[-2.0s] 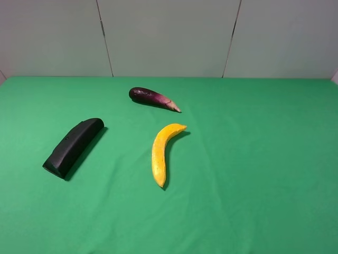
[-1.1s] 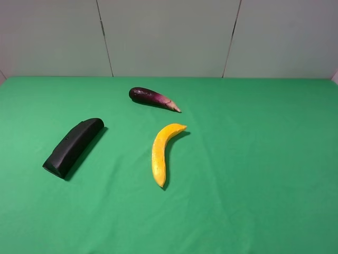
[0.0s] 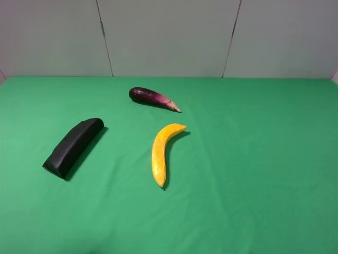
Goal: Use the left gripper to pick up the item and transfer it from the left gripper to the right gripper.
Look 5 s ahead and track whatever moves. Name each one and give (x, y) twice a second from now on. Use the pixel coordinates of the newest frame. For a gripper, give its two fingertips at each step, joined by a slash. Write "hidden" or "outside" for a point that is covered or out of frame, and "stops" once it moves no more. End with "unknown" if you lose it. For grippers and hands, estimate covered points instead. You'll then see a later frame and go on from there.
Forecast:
black leather glasses case: (74, 148) (74, 148) (74, 148) (74, 148) (74, 148) (74, 147) (74, 147) (74, 144) (74, 140) (62, 135) (48, 127)
left gripper: outside (0, 143)/(6, 145) (3, 147)/(40, 152) (20, 152)/(60, 156) (40, 156)/(73, 163) (48, 157)/(77, 166) (53, 156)/(74, 165) (54, 154)/(73, 163) (53, 151)/(72, 159) (39, 147)/(59, 156) (23, 139)/(44, 149)

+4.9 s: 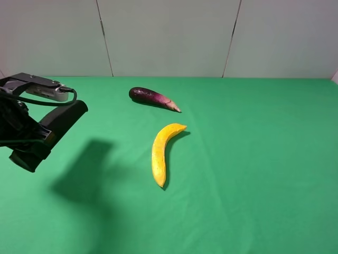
black leather glasses case: (49, 135) (45, 102) (63, 77) (91, 84) (128, 96) (178, 118) (199, 116) (202, 114) stops
left gripper: (25, 147)/(45, 157) (20, 113)/(41, 125) (37, 89)/(53, 102) (62, 94)/(75, 109) (97, 104)/(105, 118) (143, 123)/(148, 137) (163, 122)/(166, 135) (167, 120)/(170, 133) (168, 119)/(172, 132) stops
right gripper: outside outside outside (316, 114)/(333, 123) (282, 96)/(311, 107) (260, 110)/(274, 115) (233, 115)/(237, 119) (217, 107)/(223, 114) (212, 104)/(218, 112) (214, 104)/(218, 111) (215, 104)/(219, 110)

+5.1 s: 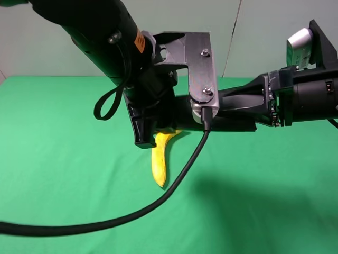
black leather glasses case: (203, 113) (205, 114) (205, 115) (205, 116) (204, 116) (206, 114) (210, 112) (210, 112) (210, 113) (212, 115) (222, 111)
left gripper: (170, 117)/(173, 131) (175, 88)/(178, 141) (169, 69)/(178, 131) (102, 39)/(124, 104) (0, 0)/(28, 61) outside outside outside outside outside outside
right gripper: (215, 104)/(219, 110) (216, 106)/(220, 111) (217, 106)/(220, 111) (216, 106)/(220, 111) (216, 107)/(219, 112) (217, 106)/(221, 110) (219, 103)/(223, 108) (219, 102)/(223, 108) (219, 103)/(223, 109) (220, 105)/(224, 110) (228, 104)/(234, 105)

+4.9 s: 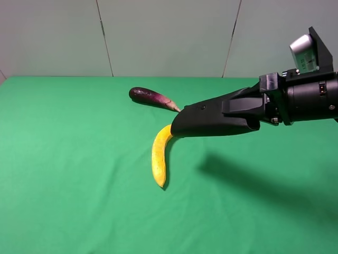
black leather glasses case: (215, 116) (242, 96) (266, 83) (280, 92) (281, 105) (279, 119) (274, 134) (262, 149) (258, 154) (245, 154) (238, 154)
right gripper: (222, 107)/(228, 110) (247, 91)/(253, 90) (267, 82)/(276, 77) (274, 95)/(286, 88) (270, 110)/(284, 102) (264, 125)/(279, 118) (259, 141)/(274, 134) (251, 161)/(265, 152) (247, 168)/(262, 156) (251, 147)/(266, 129) (275, 139)/(295, 118)

